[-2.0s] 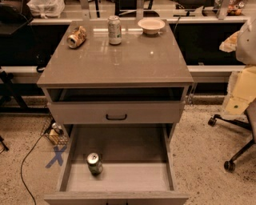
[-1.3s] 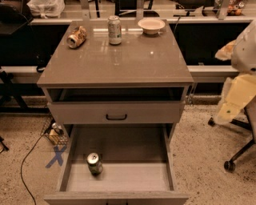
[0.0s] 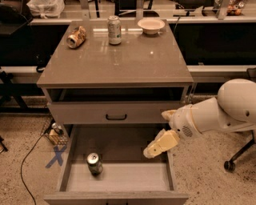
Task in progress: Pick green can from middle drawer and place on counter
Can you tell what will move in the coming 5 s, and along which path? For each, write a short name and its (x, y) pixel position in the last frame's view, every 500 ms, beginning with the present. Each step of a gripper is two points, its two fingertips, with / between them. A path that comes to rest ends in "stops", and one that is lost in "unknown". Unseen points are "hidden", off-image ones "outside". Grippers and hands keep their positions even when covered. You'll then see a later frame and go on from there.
robot gripper: (146, 155)/(162, 115) (139, 161)/(157, 121) (132, 171)/(148, 131) (119, 176)/(134, 136) (111, 180)/(126, 142) (109, 179)/(122, 143) (106, 180)/(118, 144) (100, 181)/(114, 146) (95, 183)/(110, 147) (92, 182)/(106, 147) (89, 182)/(103, 147)

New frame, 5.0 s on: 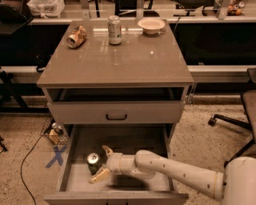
green can: (95, 164) (96, 164) (96, 164) (108, 159) (124, 151) (137, 144) (144, 139) (150, 122) (154, 99) (155, 94) (159, 77)
robot gripper: (89, 182)/(103, 147) (90, 175)/(100, 150) (90, 169)/(97, 154) (102, 165)/(108, 149) (118, 157)/(123, 141) (130, 150)/(136, 133) (137, 145)/(142, 127) (143, 129)/(149, 109) (147, 109)/(154, 85) (147, 104)/(155, 80) (151, 84)/(160, 62)

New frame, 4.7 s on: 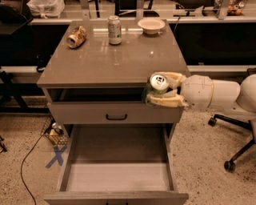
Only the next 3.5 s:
green can: (156, 90) (160, 70) (162, 59) (159, 51) (156, 48) (152, 49) (150, 51) (148, 53)
robot gripper: (148, 99)/(155, 74) (152, 77)/(162, 56) (154, 63)/(165, 45) (151, 53)/(163, 39) (147, 49)/(159, 37) (144, 49)/(155, 38) (142, 51)/(153, 40) (140, 52)/(151, 41)

